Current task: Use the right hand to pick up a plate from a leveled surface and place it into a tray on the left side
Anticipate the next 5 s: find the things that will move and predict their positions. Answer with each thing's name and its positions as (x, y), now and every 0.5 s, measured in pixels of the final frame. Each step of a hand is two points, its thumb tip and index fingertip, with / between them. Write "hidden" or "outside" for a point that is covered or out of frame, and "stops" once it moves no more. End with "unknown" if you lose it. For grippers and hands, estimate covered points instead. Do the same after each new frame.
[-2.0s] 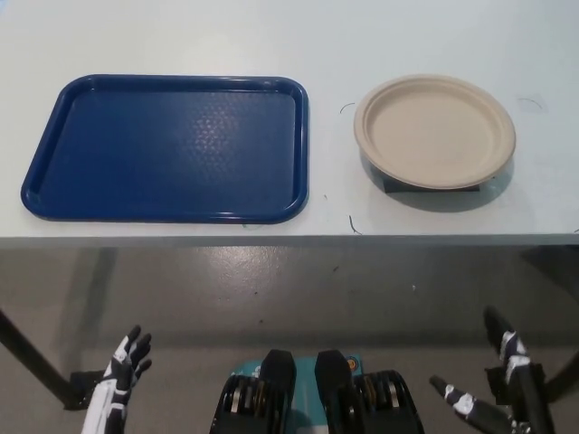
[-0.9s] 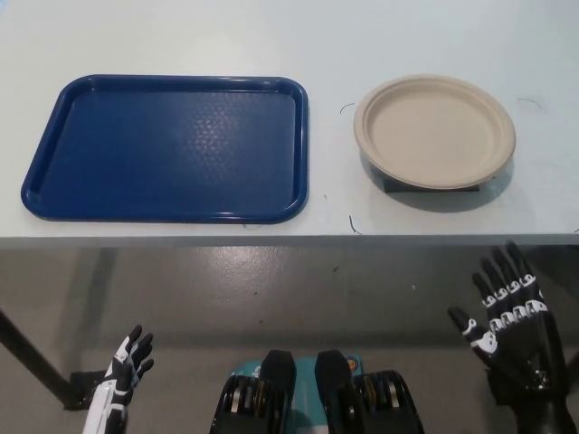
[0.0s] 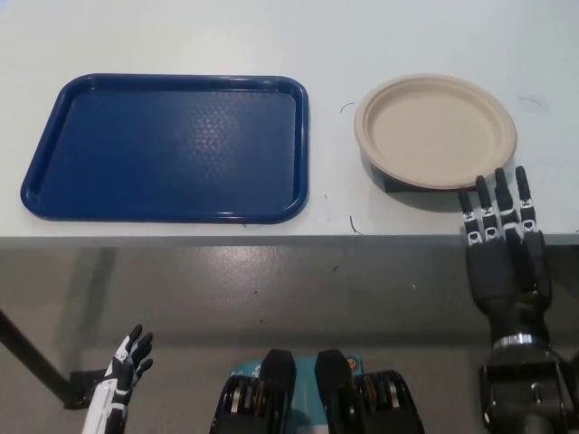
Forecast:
left robot hand: (151, 335)/(140, 325) (149, 326)/(139, 316) (150, 324)/(140, 314) (152, 322)/(142, 313) (153, 322)/(144, 313) (155, 324)/(146, 315) (156, 325)/(147, 316) (158, 325)/(149, 316) stops
right robot hand: (499, 169)/(520, 167) (531, 209)/(526, 194) (525, 228)/(512, 213) (504, 214)/(493, 210) (495, 210)/(485, 216) (500, 200)/(490, 208) (503, 181)/(491, 190) (488, 189)/(477, 204) (482, 165)/(469, 186) (475, 155)/(463, 177) (458, 148)/(449, 172)

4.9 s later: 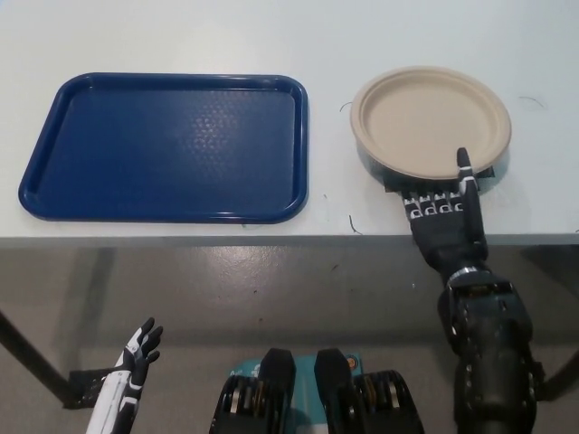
beige paper plate: (431, 123) (416, 118) (408, 110) (477, 126) (491, 70) (366, 36) (231, 65) (184, 99) (204, 116) (276, 145) (295, 163)
left robot hand: (162, 327)/(153, 318) (162, 325)/(153, 317) (161, 325)/(152, 317) (162, 323)/(154, 315) (164, 323)/(156, 314) (169, 325)/(161, 316) (175, 322)/(167, 312) (180, 317)/(173, 308) (186, 314)/(178, 305) (189, 319)/(182, 309) (191, 318)/(185, 308)
right robot hand: (462, 148)/(452, 174) (433, 144)/(432, 165) (435, 161)/(438, 165) (497, 178)/(496, 173) (498, 126)/(502, 126) (375, 83)/(393, 90) (250, 95)/(276, 96) (193, 119)/(222, 114) (213, 132)/(245, 121) (308, 176)/(339, 156) (323, 263)/(346, 219)

